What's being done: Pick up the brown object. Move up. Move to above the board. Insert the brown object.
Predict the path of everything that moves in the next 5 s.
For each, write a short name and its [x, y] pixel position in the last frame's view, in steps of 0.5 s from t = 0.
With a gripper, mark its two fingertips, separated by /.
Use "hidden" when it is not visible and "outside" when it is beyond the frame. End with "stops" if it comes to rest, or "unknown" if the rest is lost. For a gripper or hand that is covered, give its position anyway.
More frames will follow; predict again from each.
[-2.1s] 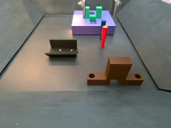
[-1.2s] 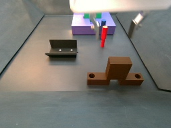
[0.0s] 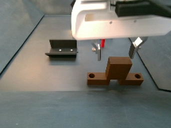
brown T-shaped block with two holes: [117, 73] [117, 73] [117, 73] [117, 73] [117, 73] [116, 73] [116, 72] [117, 73] [117, 73] [118, 73] [128, 46]
gripper: [99, 58]/[129, 57] [105, 57]/[136, 55] [105, 57]/[135, 56] [105, 62]/[134, 61] [104, 65]/[132, 64] [103, 67]/[131, 66] [108, 66]/[126, 66] [111, 66]/[124, 66] [111, 67]/[124, 67] [112, 66]/[125, 66] [116, 54]/[130, 55]

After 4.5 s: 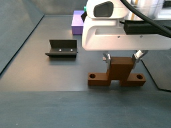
brown T-shaped block with two holes: [118, 73] [128, 46] [138, 20] hidden hidden hidden hidden hidden hidden hidden hidden
gripper: [112, 66]/[125, 66] [116, 54]/[130, 55] [132, 0]/[153, 0] outside outside outside outside outside outside outside outside

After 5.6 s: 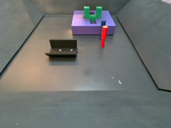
brown T-shaped block with two holes: hidden [87, 1] [86, 4] [88, 5] [90, 6] [91, 6] [92, 7] [93, 10] [93, 11] stops
gripper: outside outside outside outside outside outside outside outside outside/[92, 1] outside/[91, 1] outside/[91, 1]

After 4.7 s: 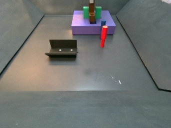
gripper: outside/[90, 1] outside/[91, 1] outside/[94, 1] [92, 0]/[92, 2] [92, 2]/[92, 3] [90, 2]/[90, 4] [93, 2]/[93, 4] [94, 2]/[95, 4] [93, 2]/[93, 4] [93, 2]/[93, 4] [95, 3]/[95, 4]

